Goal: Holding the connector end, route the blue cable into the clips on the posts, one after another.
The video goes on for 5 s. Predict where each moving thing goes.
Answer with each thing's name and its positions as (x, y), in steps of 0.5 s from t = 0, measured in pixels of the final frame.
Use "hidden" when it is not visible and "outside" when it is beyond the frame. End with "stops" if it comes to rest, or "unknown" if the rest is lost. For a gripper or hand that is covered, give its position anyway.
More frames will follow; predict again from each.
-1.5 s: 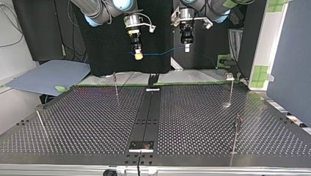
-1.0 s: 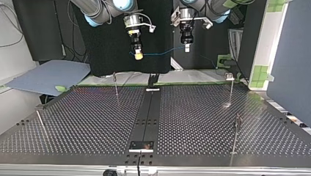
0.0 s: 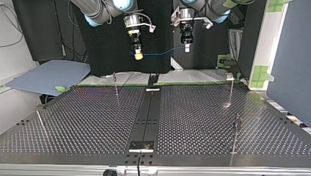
blue cable: (178, 49) (179, 48) (179, 47) (180, 46) (180, 46) (179, 47) (179, 48) (181, 54) (186, 63) (190, 71) (198, 77)
robot's left gripper: (187, 51) (187, 51) (187, 50) (188, 50) (188, 50) (188, 50) (186, 51) (190, 56) (195, 70) (208, 79) (219, 81)
robot's right gripper: (139, 56) (139, 56) (139, 55) (144, 49) (144, 48) (144, 48) (138, 53) (142, 56) (148, 65) (155, 73) (163, 80)

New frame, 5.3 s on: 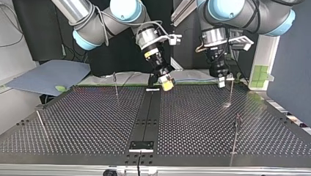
blue cable: (202, 80) (209, 87) (215, 92) (221, 98) (224, 100) (227, 104) (227, 104) (226, 106) (227, 107) (228, 108) (229, 109)
robot's left gripper: (222, 85) (232, 93) (240, 100) (247, 106) (250, 112) (252, 118) (253, 122) (255, 126) (256, 133) (261, 139) (259, 140)
robot's right gripper: (169, 85) (174, 90) (178, 100) (183, 106) (187, 106) (188, 112) (188, 109) (181, 112) (178, 114) (182, 118) (180, 122)

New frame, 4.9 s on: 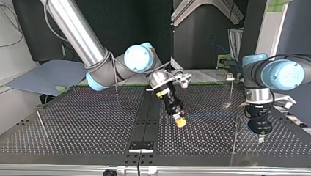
blue cable: (229, 109) (228, 111) (226, 112) (225, 114) (226, 114) (226, 113) (226, 112) stops
robot's left gripper: (261, 141) (258, 140) (256, 142) (254, 141) (258, 139) (252, 129) (248, 112) (249, 111) (251, 108) (249, 110) (246, 109)
robot's right gripper: (182, 120) (175, 128) (170, 129) (169, 130) (169, 129) (170, 127) stops

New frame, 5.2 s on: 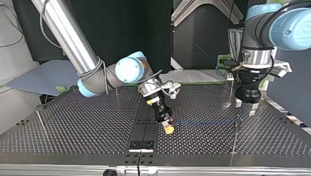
blue cable: (225, 109) (224, 109) (224, 109) (225, 109) (225, 109) (225, 109) (225, 110) (225, 111) (223, 110) (221, 109) (217, 106)
robot's left gripper: (246, 109) (244, 110) (233, 113) (218, 119) (221, 126) (219, 129) (222, 130) (222, 130) (217, 126) (199, 114) (183, 104)
robot's right gripper: (170, 127) (168, 127) (168, 127) (170, 128) (170, 127) (170, 127) (170, 127) (170, 127) (168, 125) (165, 115) (158, 108)

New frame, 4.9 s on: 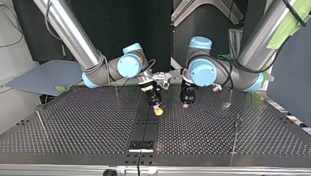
blue cable: (218, 106) (216, 104) (213, 102) (210, 100) (207, 97) (203, 95) (199, 93) (196, 92) (194, 91) stops
robot's left gripper: (186, 106) (176, 96) (173, 95) (165, 88) (162, 82) (150, 72) (143, 63) (141, 64) (140, 60) (138, 57) (136, 60)
robot's right gripper: (159, 109) (153, 102) (146, 94) (144, 82) (137, 74) (129, 69) (121, 62) (117, 54) (109, 58) (109, 59) (106, 59)

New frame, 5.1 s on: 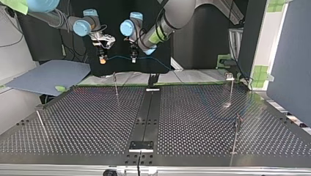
blue cable: (193, 92) (193, 92) (192, 92) (191, 91) (190, 91) (189, 92) (188, 92) stops
robot's left gripper: (134, 61) (129, 61) (125, 62) (124, 63) (122, 67) (122, 69) (118, 71) (122, 76) (122, 76) (123, 77) (123, 80)
robot's right gripper: (104, 59) (104, 60) (103, 61) (98, 63) (96, 64) (93, 68) (91, 70) (92, 72) (92, 73) (92, 73) (91, 75)

